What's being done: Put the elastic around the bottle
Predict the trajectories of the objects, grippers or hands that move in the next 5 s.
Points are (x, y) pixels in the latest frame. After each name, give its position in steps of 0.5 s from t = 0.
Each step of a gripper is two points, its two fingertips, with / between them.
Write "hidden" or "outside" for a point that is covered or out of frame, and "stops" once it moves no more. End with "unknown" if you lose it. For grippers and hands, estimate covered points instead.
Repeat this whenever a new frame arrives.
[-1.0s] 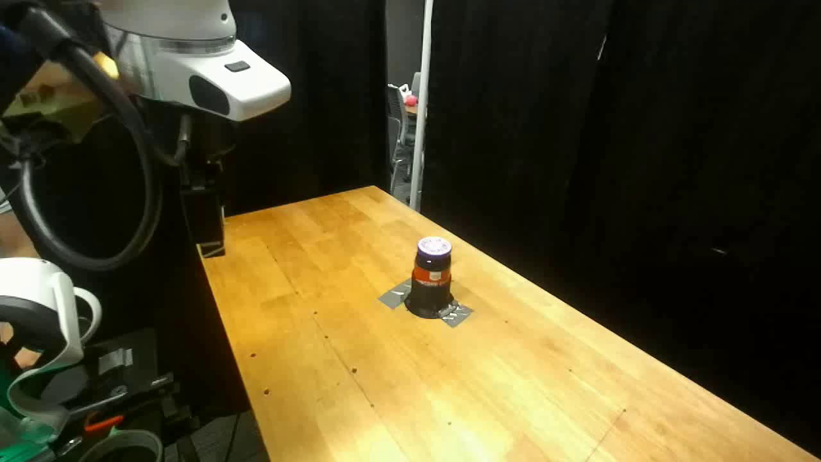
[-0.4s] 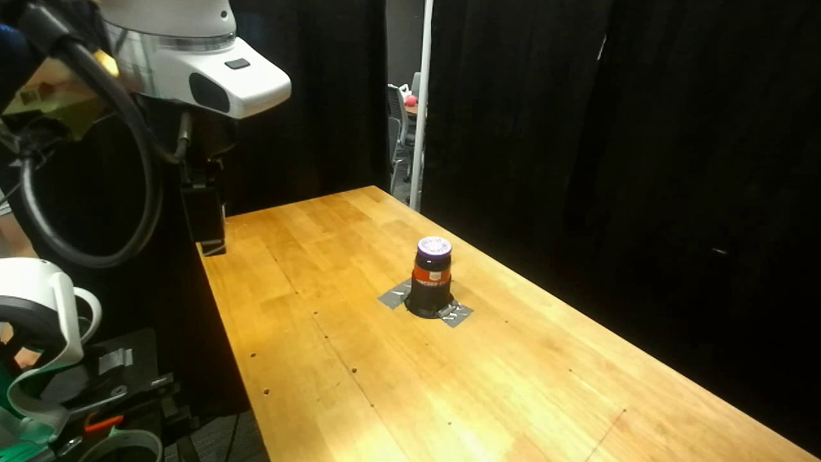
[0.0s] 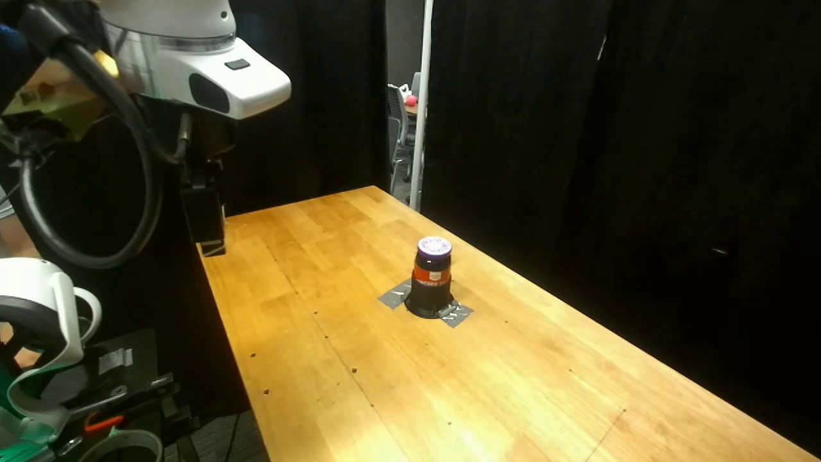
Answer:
thin elastic band: (210, 228) (284, 206) (391, 200) (436, 217) (448, 232) (447, 239) (447, 245) (446, 252) (444, 257) (429, 260) (416, 267)
gripper: (218, 252)/(215, 204) (291, 223)/(280, 189) (400, 217)/(379, 194) (450, 231)/(427, 208) (460, 247)/(437, 224) (457, 263)/(435, 238) (452, 269)/(430, 244) (457, 268)/(435, 243) (454, 274)/(432, 248) (435, 273)/(415, 246) (409, 284)/(395, 260)

